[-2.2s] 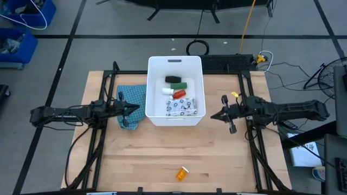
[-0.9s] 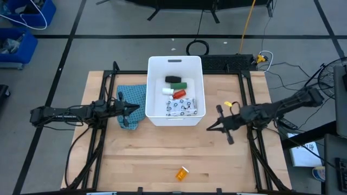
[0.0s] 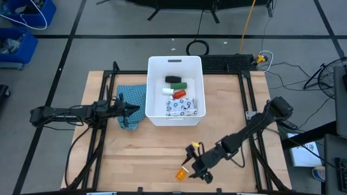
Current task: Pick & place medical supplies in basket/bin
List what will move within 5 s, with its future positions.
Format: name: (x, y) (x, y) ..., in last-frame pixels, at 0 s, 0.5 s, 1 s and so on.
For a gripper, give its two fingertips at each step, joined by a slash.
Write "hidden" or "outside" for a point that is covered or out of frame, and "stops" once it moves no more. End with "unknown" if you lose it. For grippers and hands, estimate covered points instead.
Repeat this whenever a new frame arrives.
orange pill bottle with white cap: (182, 173) (182, 173) (182, 173) (187, 167) (200, 150) (213, 134) (219, 125) (222, 108) (197, 81) (187, 79) (181, 85)
robot's right gripper: (188, 176)/(182, 165) (186, 181)/(179, 170) (187, 177)/(179, 167) (184, 175)/(180, 169) (186, 161)/(181, 154) (211, 134)/(207, 125) (220, 126)/(217, 118) (222, 113)/(220, 105) (198, 84)/(199, 76) (176, 76)/(177, 70) (172, 86)/(173, 80)

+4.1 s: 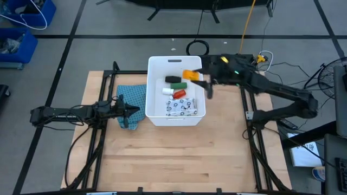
orange pill bottle with white cap: (191, 75) (186, 81) (180, 86) (174, 91) stops
robot's left gripper: (140, 108)/(140, 109) (140, 108)/(140, 109) (140, 107)/(140, 108) (140, 107)/(140, 108) (140, 108)/(140, 109) (140, 109)/(140, 110) (140, 116)/(139, 116) stops
robot's right gripper: (193, 80)/(195, 72) (174, 79)/(175, 72) (174, 88)/(174, 82) (177, 92)/(177, 86) (177, 89)/(178, 80) (191, 96)/(191, 91) (212, 112)/(212, 112) (219, 117)/(219, 117) (219, 118)/(219, 118) (217, 115)/(217, 115) (218, 113)/(218, 113)

